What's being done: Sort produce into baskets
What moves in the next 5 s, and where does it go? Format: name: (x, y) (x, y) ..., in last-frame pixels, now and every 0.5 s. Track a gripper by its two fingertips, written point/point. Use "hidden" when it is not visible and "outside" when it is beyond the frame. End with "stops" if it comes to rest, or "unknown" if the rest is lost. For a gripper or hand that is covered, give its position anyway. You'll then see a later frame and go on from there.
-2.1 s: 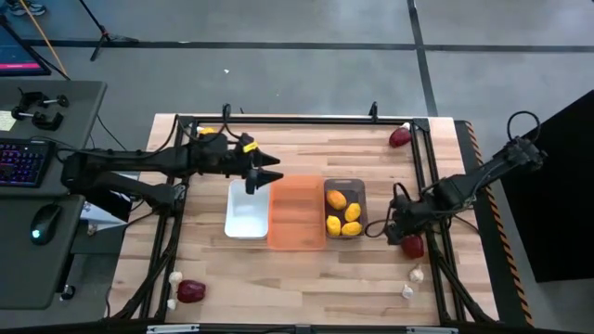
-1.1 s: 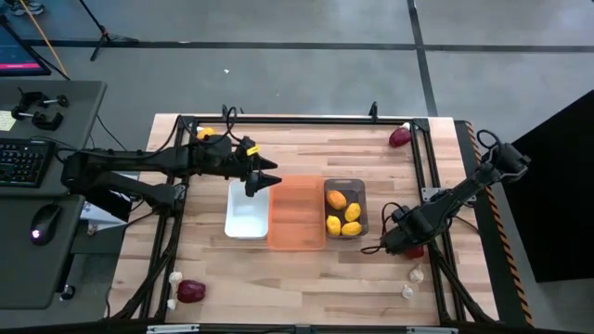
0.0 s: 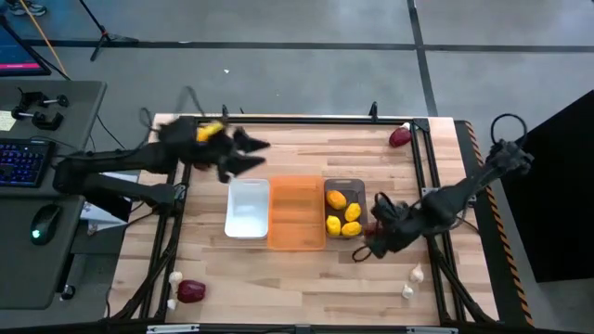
red onion: (374, 231) (307, 210) (291, 221) (288, 230) (289, 235) stops
red onion: (400, 137) (400, 137) (400, 137) (400, 137) (400, 137) (400, 137) hidden (400, 137) (400, 138) (398, 141) (382, 143)
robot's left gripper: (269, 144)/(265, 158) (248, 139)/(239, 156) (250, 144)/(241, 161) (250, 145)/(241, 162) (251, 147)/(242, 166) (253, 137)/(253, 153) (258, 109)/(269, 116) (277, 87)/(286, 96) (276, 87)/(284, 95) (276, 86)/(284, 94) (275, 82)/(276, 91)
robot's right gripper: (366, 239)/(377, 226) (297, 218)/(306, 202) (277, 222)/(287, 213) (279, 226)/(290, 214) (288, 232)/(298, 223) (348, 172)/(368, 158) (376, 143)/(398, 142) (394, 127)/(414, 134) (393, 133)/(411, 142) (392, 136)/(410, 142) (382, 133)/(397, 135)

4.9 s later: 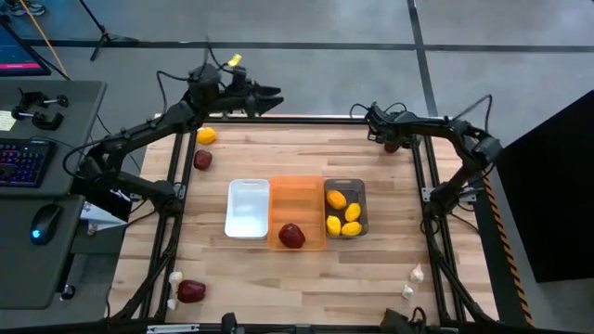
red onion: (394, 143) (332, 142) (311, 186) (308, 198) (310, 203) (311, 199) (310, 194) stops
dark red onion: (202, 160) (202, 160) (202, 160) (202, 160) (202, 160) (202, 160) (202, 160) (205, 160) (216, 156) (255, 153) (289, 202)
robot's left gripper: (280, 89)/(282, 97) (262, 82)/(265, 91) (278, 122)/(280, 135) (281, 151)/(279, 167) (249, 131)/(260, 140) (204, 151)/(221, 157) (196, 152)/(214, 155) (195, 159)/(212, 161) (210, 152)/(222, 154) (254, 158)/(263, 162) (292, 199)/(298, 209)
robot's right gripper: (387, 139)/(401, 142) (324, 142)/(333, 136) (305, 188)/(313, 180) (300, 197)/(309, 188) (304, 184)/(310, 170) (320, 169)/(328, 154) (321, 174)/(329, 160) (321, 181)/(328, 166) stops

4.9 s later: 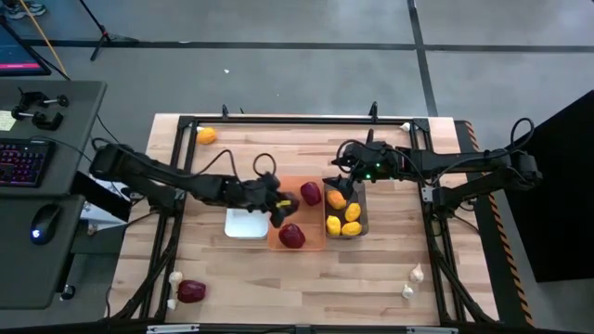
dark red onion: (289, 203) (291, 199) (294, 207) (291, 210) (288, 210) (288, 210) (288, 210) (288, 210) (288, 210) (286, 212) (284, 215)
red onion: (191, 291) (191, 291) (191, 291) (191, 291) hidden hidden hidden (223, 247) (289, 187) stops
robot's left gripper: (290, 198)/(297, 208) (293, 193)/(299, 205) (291, 190)/(295, 208) (251, 211)/(257, 224) (200, 273)/(203, 295) (190, 282)/(191, 305) (189, 280)/(190, 300) (225, 233)/(228, 251) (291, 179)/(297, 196) (297, 187)/(302, 203) (302, 178)/(308, 199)
robot's right gripper: (323, 180)/(331, 164) (323, 180)/(331, 164) (323, 177)/(332, 162) (324, 175)/(334, 159) (325, 171)/(336, 155) (327, 173)/(338, 157) (328, 173)/(339, 158) (330, 165)/(343, 151) (333, 160)/(348, 149) (344, 163)/(358, 150) (345, 165)/(358, 152)

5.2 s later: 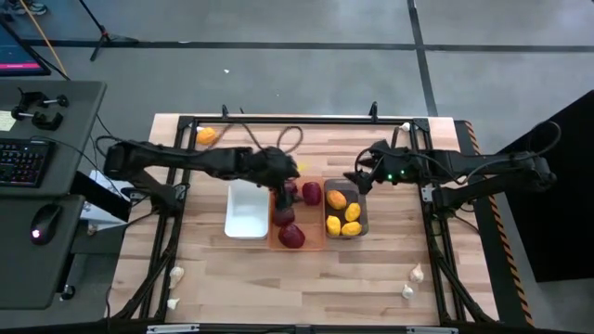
pinkish garlic bulb: (417, 275) (417, 275) (417, 275) (417, 275) (420, 275) (425, 276) (425, 277) (425, 277) (425, 277) hidden (313, 219)
robot's left gripper: (299, 177)/(303, 199) (286, 153)/(293, 176) (291, 144)/(298, 169) (291, 143)/(298, 168) (289, 140)/(298, 164) (285, 133)/(297, 157) (285, 132)/(297, 156) (285, 132)/(296, 156) (282, 132)/(293, 156) (256, 110)/(264, 139) (260, 141)/(263, 166)
robot's right gripper: (344, 174)/(356, 163) (370, 239)/(385, 228) (401, 279)/(418, 264) (408, 280)/(423, 267) (410, 280)/(420, 270) (414, 278)/(421, 270) (414, 282)/(422, 270) (420, 286)/(428, 272) (422, 285)/(428, 273) (410, 279)/(413, 274) (306, 218)/(309, 212)

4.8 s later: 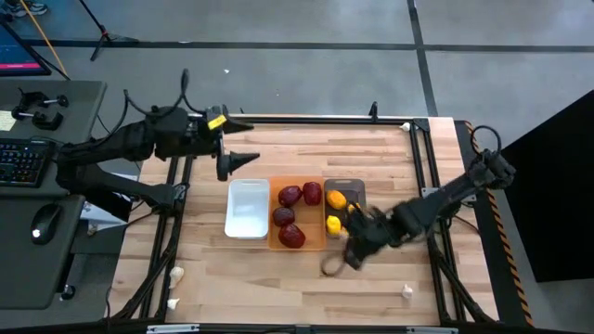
pinkish garlic bulb: (345, 233) (264, 198) (248, 221) (252, 222) (256, 224) stops
robot's left gripper: (254, 128)/(260, 153) (258, 147)/(258, 174) (241, 139)/(238, 166) (251, 147)/(249, 171) (272, 165)/(276, 187) (286, 174)/(291, 196) (281, 171)/(285, 193) (282, 178)/(283, 200) stops
robot's right gripper: (347, 244)/(350, 238) (260, 203)/(263, 197) (254, 207)/(261, 197) (288, 246)/(291, 230) (362, 302)/(365, 282) (402, 306)/(418, 297) (400, 306)/(417, 299) (403, 295)/(420, 289) (399, 292)/(416, 288) (400, 295)/(413, 290) (400, 291)/(405, 289)

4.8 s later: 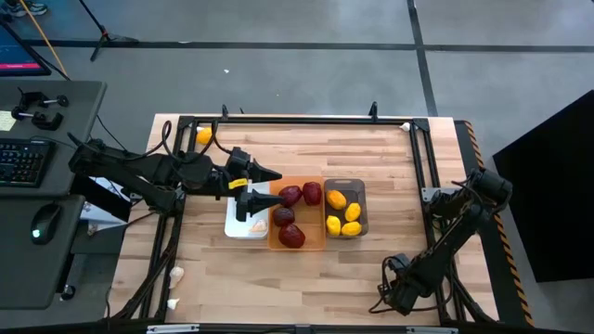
white garlic bulb: hidden (364, 281) (332, 264) (294, 231) (268, 215) (248, 207) (240, 208) stops
robot's left gripper: (282, 177)/(284, 198) (280, 179)/(283, 201) (278, 183)/(282, 204) (277, 182)/(279, 203) (236, 159)/(240, 181) (220, 171)/(227, 195) (209, 176)/(215, 200) (215, 184)/(221, 207) (251, 156)/(265, 179) (288, 135)/(299, 149) (266, 95)/(279, 105)
robot's right gripper: (402, 293)/(408, 291) (382, 286)/(386, 284) (327, 276)/(330, 273) (286, 230)/(288, 225) (264, 217)/(266, 212) (239, 212)/(243, 205) (239, 199)/(248, 190) (294, 170)/(306, 158) (357, 164)/(372, 165) (380, 122)/(394, 126) (391, 118)/(402, 124)

